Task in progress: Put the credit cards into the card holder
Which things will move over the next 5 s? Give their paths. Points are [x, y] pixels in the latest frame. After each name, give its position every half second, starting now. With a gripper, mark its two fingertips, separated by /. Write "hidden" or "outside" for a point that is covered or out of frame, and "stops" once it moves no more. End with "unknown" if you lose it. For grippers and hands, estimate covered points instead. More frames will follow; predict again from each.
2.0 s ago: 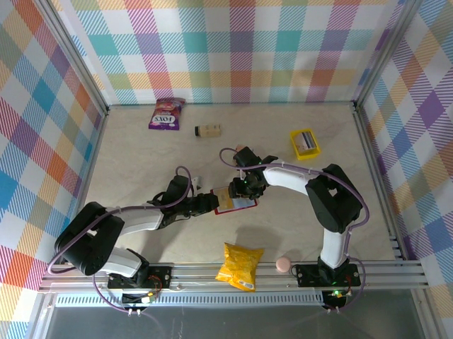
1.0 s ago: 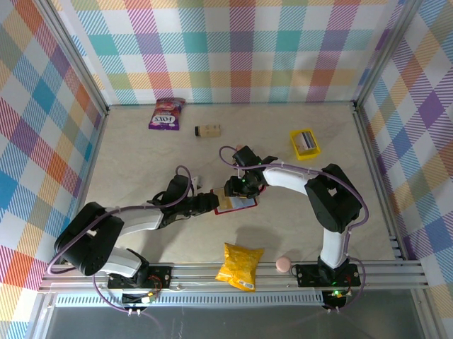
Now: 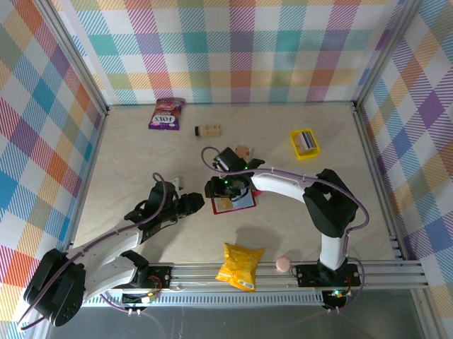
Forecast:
robot's left gripper: [196, 201]/[203, 199] [198, 205]/[204, 203] [212, 203]/[219, 201] [212, 205]/[220, 203] [214, 206]/[220, 204] [212, 205]/[217, 203] [207, 208]/[211, 206] [197, 211]/[202, 209] [191, 213]/[196, 211] [191, 217]/[197, 214] [199, 211]/[206, 208]
robot's right gripper: [210, 194]/[219, 194] [233, 183]/[244, 183] [236, 195]/[248, 194] [235, 195]/[247, 194] [229, 193]/[240, 194] [219, 196]/[230, 196] [212, 195]/[223, 195] [209, 197]/[220, 197] [192, 194]/[203, 194] [216, 194]/[227, 193] [234, 192]/[247, 191]

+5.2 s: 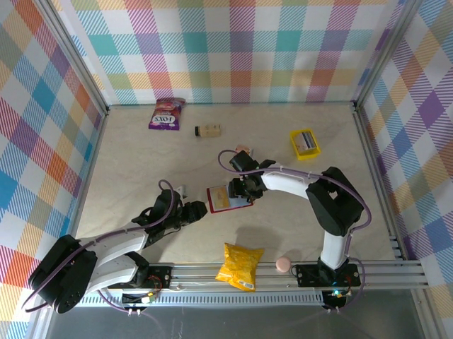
robot's left gripper: [200, 210]/[206, 208] [200, 211]/[207, 209] [202, 210]/[208, 207] [202, 209]/[209, 207] [202, 210]/[209, 207] [202, 209]/[209, 207] [199, 207]/[206, 205] [194, 214]/[201, 211] [201, 203]/[208, 202] [205, 196]/[213, 194] [207, 192]/[215, 190]
robot's right gripper: [235, 194]/[249, 193] [235, 193]/[248, 192] [232, 193]/[246, 192] [231, 193]/[244, 193] [227, 192]/[239, 193] [222, 190]/[234, 191] [209, 192]/[220, 192] [200, 192]/[211, 193] [272, 147]/[284, 150] [303, 142]/[318, 140] [302, 143]/[317, 138]

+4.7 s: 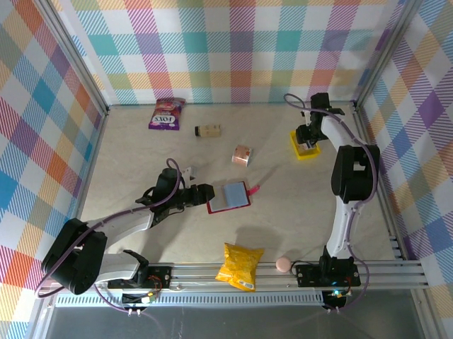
white credit card: [300, 143] [301, 143] [306, 141] [307, 140] [306, 138] [305, 135] [277, 156] [242, 183] [231, 189] [228, 190] [229, 192]
yellow card box: [305, 144] [305, 144] [309, 142] [311, 142] [314, 141] stops
robot's right gripper: [303, 140]/[317, 136] [303, 145]/[317, 139] [308, 142]/[317, 138] [310, 141]/[315, 139] [312, 139]/[314, 138] [311, 132]/[311, 132] [279, 152]/[279, 152] [249, 183]/[249, 183] [235, 189]/[235, 189] stops

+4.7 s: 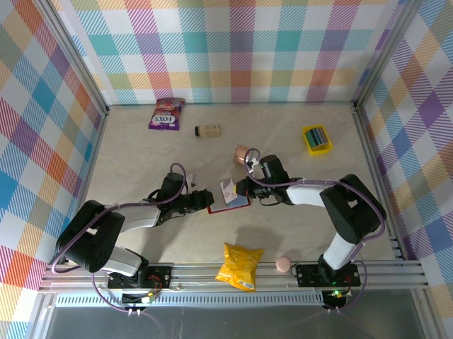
white credit card: [229, 191] [229, 192] [229, 194] [229, 195] [228, 196] [226, 197] [224, 197] [221, 197] [219, 197] stops
robot's right gripper: [235, 190]/[235, 190] [236, 193]/[236, 193] [235, 194]/[235, 194] [236, 193]/[236, 193] [234, 193]/[234, 193] [234, 198]/[234, 198] [232, 199]/[232, 199] [225, 199]/[225, 199] [221, 199]/[224, 199] [253, 173]/[263, 175] [257, 186]/[263, 187]

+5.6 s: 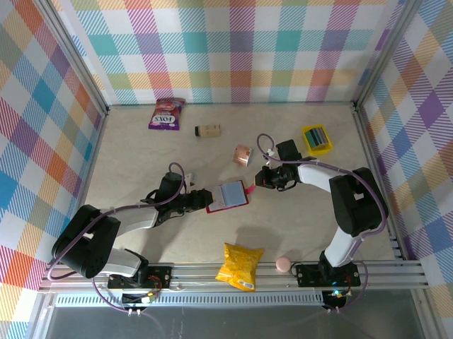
robot's left gripper: [205, 200]/[212, 198] [201, 196]/[210, 193] [205, 192]/[216, 187] [203, 196]/[216, 191] [204, 197]/[216, 192] [205, 196]/[217, 192] [205, 197]/[217, 193] [208, 197]/[220, 193] [220, 189]/[229, 185] [206, 193]/[218, 189] [209, 196]/[222, 192]

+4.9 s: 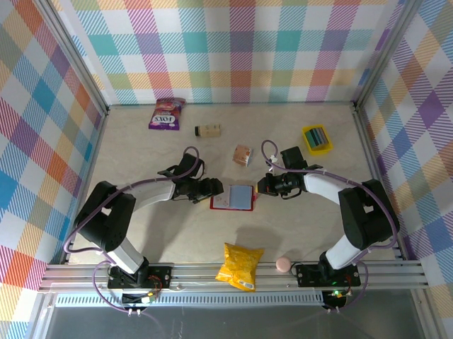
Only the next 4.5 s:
red card holder: [232, 198] [232, 198] [240, 197] [247, 196] [250, 195] stops
white credit card: [222, 196] [222, 196] [230, 195] [236, 194] hidden hidden hidden hidden hidden hidden
robot's left gripper: [209, 196]/[221, 192] [211, 198]/[223, 194] [221, 195]/[232, 192] [233, 193]/[242, 189] [245, 196]/[255, 193] [249, 199]/[259, 196] [250, 193]/[259, 192] [250, 188]/[251, 188] stops
robot's right gripper: [257, 191]/[257, 191] [257, 191]/[257, 191] [257, 192]/[257, 192] [256, 192]/[256, 192] [258, 191]/[258, 191] [266, 193]/[266, 193] [272, 191]/[272, 191] [273, 192]/[273, 192] [272, 192]/[272, 192] [271, 192]/[276, 193]

